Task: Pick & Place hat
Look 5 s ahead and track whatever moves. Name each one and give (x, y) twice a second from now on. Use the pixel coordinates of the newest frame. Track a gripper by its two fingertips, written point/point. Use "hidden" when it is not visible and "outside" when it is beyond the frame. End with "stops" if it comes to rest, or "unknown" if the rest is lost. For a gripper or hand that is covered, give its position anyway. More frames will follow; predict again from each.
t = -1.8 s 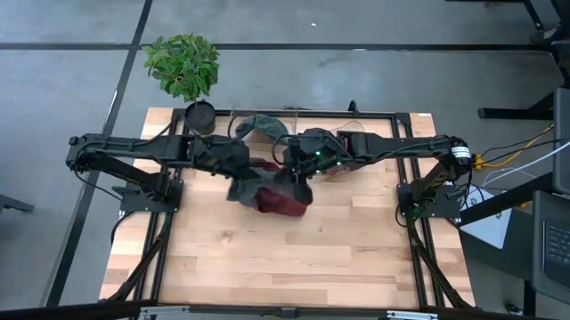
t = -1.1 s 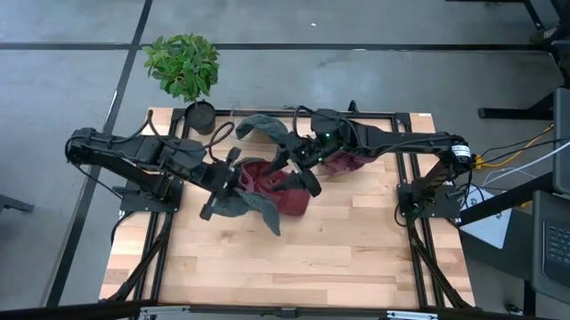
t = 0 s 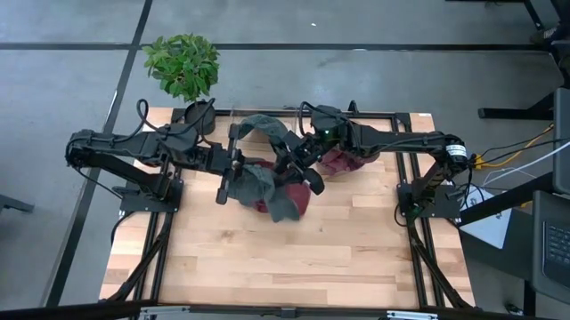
dark green cap: (264, 190) (267, 192) (278, 190) (278, 188) (278, 186) (279, 179) (281, 163) (279, 137) (278, 105) (276, 88) (271, 94)
robot's left gripper: (266, 168)/(266, 169) (265, 167)/(264, 170) (259, 172)/(257, 184) (265, 174)/(262, 187) (266, 160)/(264, 173) (271, 162)/(269, 174) (274, 155)/(273, 158) (274, 120)/(274, 120) (274, 87)/(274, 87) (269, 71)/(269, 71) (269, 85)/(269, 85)
robot's right gripper: (270, 191)/(266, 186) (272, 191)/(271, 191) (277, 185)/(277, 184) (277, 183)/(277, 182) (277, 182)/(277, 182) (276, 177)/(276, 176) (277, 158)/(276, 156) (278, 140)/(278, 132) (287, 124)/(291, 107) (289, 123)/(293, 106) (291, 127)/(296, 110)

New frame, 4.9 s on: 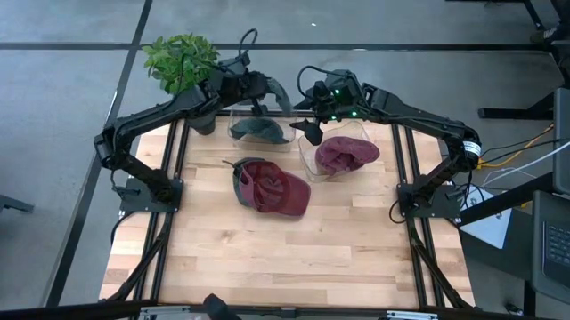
dark green cap: (273, 92) (267, 103) (262, 115) (261, 120) (262, 127) stops
robot's left gripper: (272, 80)/(272, 80) (266, 95)/(266, 95) (264, 93)/(264, 93) (266, 96)/(266, 96) (266, 115)/(266, 116) (261, 128)/(260, 133) (254, 132)/(253, 145) (257, 126)/(256, 139) (258, 111)/(259, 125) (262, 108)/(262, 110) (258, 133)/(258, 133)

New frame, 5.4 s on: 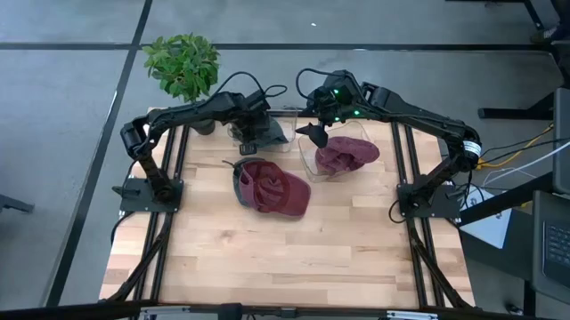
maroon cap: (273, 188) (273, 188) (273, 188) (273, 188) (273, 188) (273, 188) (269, 188) (264, 188) (259, 188) (259, 147) (261, 96)
dark green cap: (265, 185) (265, 185) (265, 185) (265, 185) (265, 185) (265, 185) (262, 188) (257, 191) (253, 195) stops
robot's left gripper: (254, 138)/(254, 138) (253, 129)/(254, 133) (246, 167)/(244, 177) (241, 191)/(239, 201) (236, 188)/(234, 198) (237, 185)/(235, 195) (237, 183)/(236, 193) (237, 183)/(237, 192) (237, 184)/(237, 191) (228, 167)/(228, 170) (223, 153)/(223, 156)
robot's right gripper: (296, 131)/(300, 115) (298, 134)/(301, 118) (303, 177)/(301, 159) (303, 210)/(302, 192) (303, 215)/(303, 198) (298, 222)/(299, 205) (298, 219)/(300, 203) (293, 209)/(294, 208) (290, 207)/(290, 206) (288, 189)/(288, 189) (284, 132)/(284, 131)

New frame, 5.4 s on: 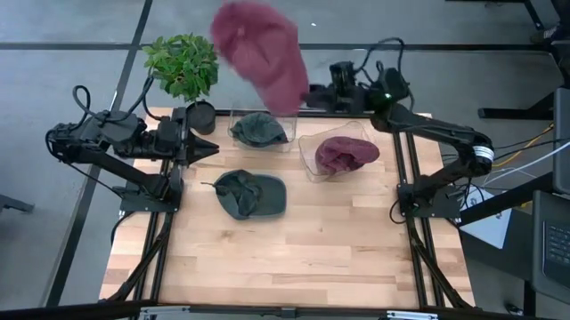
maroon cap: (262, 55) (270, 97) (266, 150) (271, 175) (269, 179) (265, 179) (257, 167) (249, 155) (246, 145) (266, 145) (273, 152)
robot's left gripper: (220, 148)/(220, 151) (218, 130)/(218, 133) (236, 121)/(239, 134) (261, 154)/(262, 173) (243, 163)/(245, 180) (243, 173)/(243, 184) (236, 164)/(236, 164) (222, 140)/(222, 140) (231, 133)/(231, 133) (253, 129)/(253, 130) (262, 142)/(262, 142)
robot's right gripper: (300, 98)/(299, 98) (304, 119)/(303, 119) (307, 167)/(306, 166) (309, 186)/(308, 186) (308, 189)/(308, 189) (304, 186)/(304, 185) (304, 186)/(303, 185) (292, 166)/(291, 164) (283, 155)/(282, 150) (277, 153)/(278, 143) (289, 128)/(296, 115)

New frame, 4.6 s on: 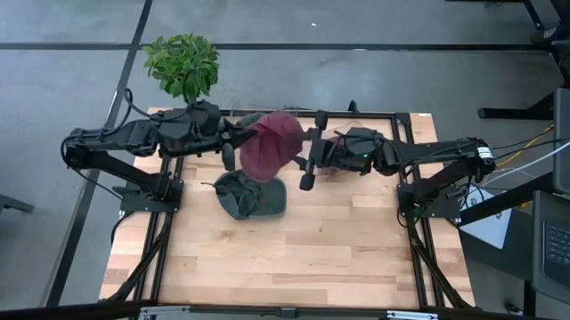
maroon cap: (271, 145) (273, 154) (265, 156) (255, 157) (262, 168) (262, 189) (266, 191) (292, 200) (291, 151) (287, 138) (283, 135)
robot's left gripper: (256, 130)/(256, 130) (263, 149)/(263, 149) (258, 156)/(258, 157) (251, 153)/(251, 153) (265, 156)/(265, 156) (264, 163)/(264, 163) (255, 177)/(255, 178) (246, 161)/(245, 168) (258, 135)/(263, 153) (278, 119)/(290, 140) (279, 121)/(288, 135)
robot's right gripper: (278, 149)/(280, 137) (292, 121)/(298, 112) (291, 128)/(293, 124) (294, 146)/(295, 134) (280, 177)/(279, 154) (281, 178)/(280, 169) (286, 191)/(286, 190) (296, 192)/(295, 191) (289, 140)/(289, 140) (286, 129)/(286, 129) (285, 126)/(285, 126)

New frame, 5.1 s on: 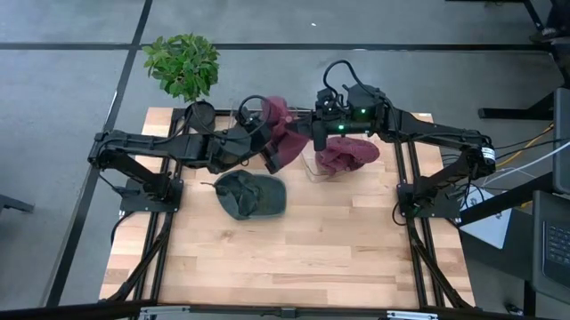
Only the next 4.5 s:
maroon cap: (282, 134) (273, 151) (264, 168) (259, 181) (270, 177) (275, 176) (281, 177) (282, 158) (314, 111) (339, 120)
robot's left gripper: (280, 122)/(287, 133) (276, 146)/(276, 146) (251, 175)/(251, 175) (258, 174)/(258, 174) (269, 170)/(269, 170) (274, 168)/(274, 168) (271, 167)/(271, 170) (251, 151)/(254, 163) (248, 152)/(250, 164) (245, 153)/(247, 165)
robot's right gripper: (285, 126)/(285, 125) (287, 140)/(287, 138) (286, 163)/(283, 150) (278, 173)/(274, 153) (278, 170)/(276, 147) (280, 168)/(281, 151) (281, 161)/(281, 160) (285, 152)/(285, 151) (318, 96)/(318, 96) (345, 102)/(346, 102)

